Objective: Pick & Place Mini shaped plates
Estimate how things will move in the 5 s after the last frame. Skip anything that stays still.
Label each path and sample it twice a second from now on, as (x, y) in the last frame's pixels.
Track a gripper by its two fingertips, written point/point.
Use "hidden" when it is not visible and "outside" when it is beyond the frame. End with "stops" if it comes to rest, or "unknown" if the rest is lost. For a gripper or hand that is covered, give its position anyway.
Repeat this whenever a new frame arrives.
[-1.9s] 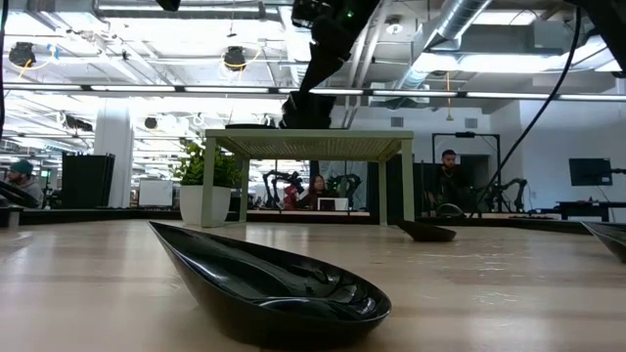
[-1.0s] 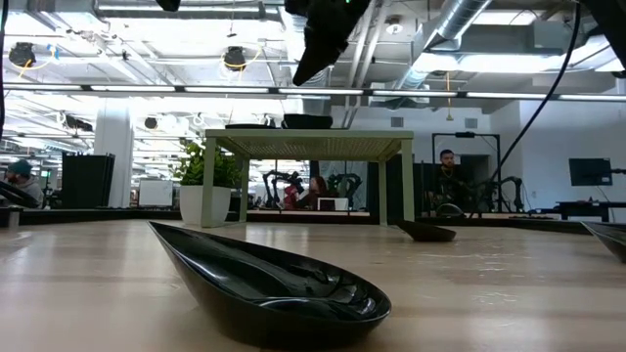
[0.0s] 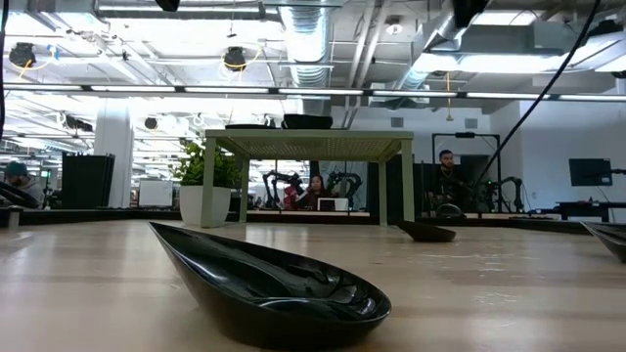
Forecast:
black teardrop mini plate: (622, 243) (622, 243) (622, 243) (622, 243) (622, 243) (585, 246) (581, 246) stops
black teardrop mini plate: hidden hidden hidden hidden hidden (592, 163) (433, 63) (327, 26) (317, 33) (309, 35) (305, 33)
robot's left gripper: outside outside outside outside outside outside outside outside (270, 4)/outside outside outside
robot's right gripper: (475, 18)/(463, 31) outside outside outside outside outside outside outside outside outside outside

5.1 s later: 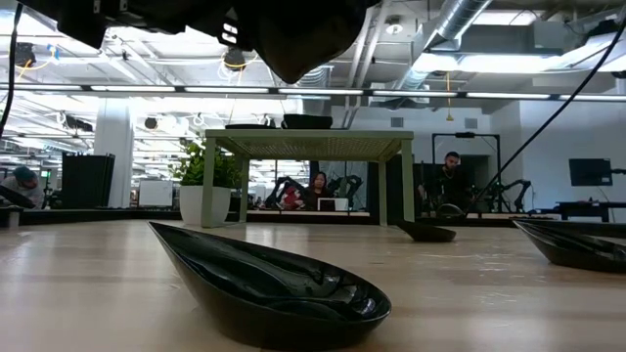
black teardrop mini plate: (304, 32) (292, 46) (291, 44) (298, 45) (271, 62) (244, 78) (251, 97) (258, 115) (257, 118) (256, 121) (259, 124)
robot's left gripper: outside outside outside (279, 12)/(279, 12) (315, 3)/(315, 3) (245, 66)/(245, 66) (253, 115)/(253, 115) (262, 104)/(262, 104) (263, 102)/(264, 102) (264, 99)/(269, 98) (265, 91)/(269, 90)
robot's right gripper: outside outside outside outside outside outside/(450, 5) (445, 11)/(438, 18) stops

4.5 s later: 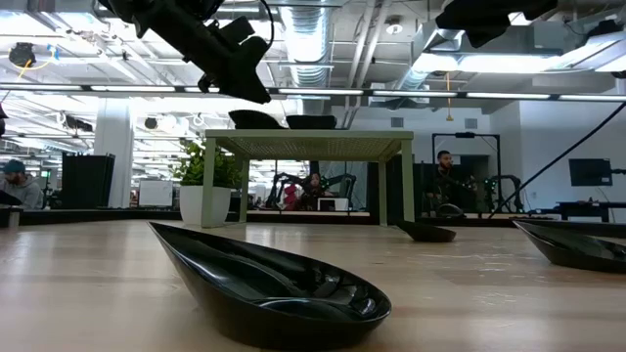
black teardrop mini plate: (426, 232) (426, 232) (426, 232) (426, 232) (426, 232) (422, 223) (397, 182) (372, 140) hidden hidden hidden
robot's left gripper: (264, 99)/(269, 98) (265, 91)/(269, 90) (271, 25)/(267, 13) (269, 51)/(265, 42) (271, 49)/(267, 41) stops
robot's right gripper: (445, 12)/(438, 20) (446, 12)/(438, 20) (442, 18)/(436, 27) (386, 114)/(383, 117) (444, 192)/(432, 185) (442, 243)/(434, 233) (418, 235)/(417, 234) (368, 140)/(368, 140) (356, 87)/(357, 87) (359, 141)/(360, 141) (354, 134)/(360, 134)

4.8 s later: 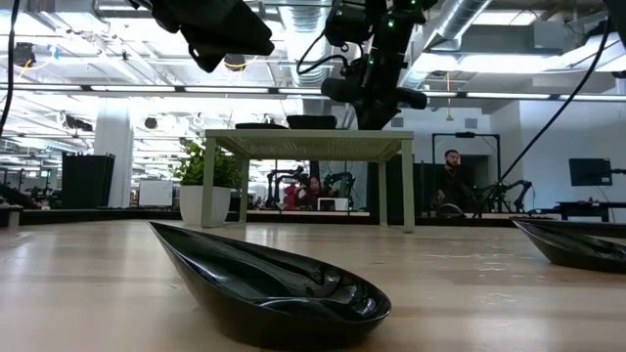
black teardrop mini plate: (579, 246) (579, 246) (579, 246) (579, 246) (579, 246) (581, 246) (591, 244) (601, 242) (600, 231) (584, 206) (568, 182)
robot's left gripper: (271, 48)/(268, 37) (270, 47)/(267, 36) (261, 37)/(256, 25) (262, 34)/(257, 22) (263, 32)/(259, 20) (264, 30)/(259, 18) (265, 28)/(261, 16) (265, 28)/(261, 15) (265, 28)/(261, 15) (267, 26)/(262, 13) (268, 24)/(263, 11)
robot's right gripper: (360, 142)/(364, 142) (355, 112)/(361, 114) (420, 75)/(425, 76) (537, 127)/(544, 128) (548, 213)/(558, 214) (545, 236)/(557, 237) (547, 251)/(559, 251) outside outside outside (624, 262)/(624, 261)

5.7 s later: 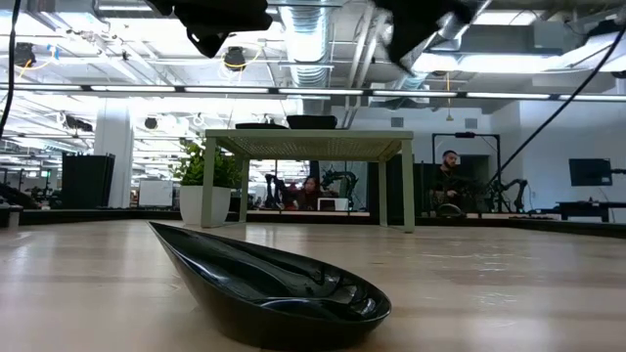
black teardrop mini plate: (270, 285) (270, 285) (270, 285) (270, 285) (270, 285) (270, 285) (270, 285) (274, 289) (268, 278) (293, 197) (319, 116)
black teardrop mini plate: (403, 59) (374, 118) (375, 129) hidden hidden hidden hidden hidden hidden hidden hidden
robot's left gripper: (269, 22)/(264, 9) (269, 22)/(264, 9) (270, 20)/(265, 7) (268, 18)/(264, 5) outside (174, 175)/(97, 171) (191, 194)/(104, 201) (215, 230)/(156, 239) (176, 274)/(144, 280) (184, 266)/(183, 266) (275, 50)/(275, 50)
robot's right gripper: (392, 62)/(392, 62) (362, 117)/(362, 117) (363, 125)/(367, 124) (349, 111)/(354, 112) (391, 71)/(398, 78) (399, 105)/(406, 110) (409, 101)/(415, 106) (412, 99)/(417, 105) (412, 99)/(417, 105) (412, 99)/(417, 105) outside

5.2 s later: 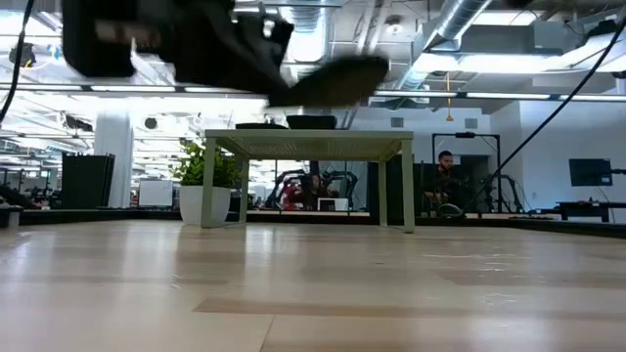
black teardrop mini plate: (329, 83) (327, 130) (332, 142) (335, 150) (334, 154) (340, 155) (376, 54) (377, 117) (371, 126) hidden hidden
robot's left gripper: (283, 92)/(283, 92) (291, 136)/(290, 136) (293, 134)/(292, 134) (298, 132)/(297, 132) (303, 126)/(297, 128) (294, 3)/(287, 1) outside outside outside outside (200, 41)/(185, 14)
robot's right gripper: outside (348, 106)/(350, 116) (338, 124)/(340, 132) (338, 143)/(339, 143) (335, 142)/(335, 143) (343, 145)/(344, 146) (372, 59)/(372, 59) (373, 115)/(373, 115) (367, 127)/(370, 126) (364, 103)/(368, 103) outside

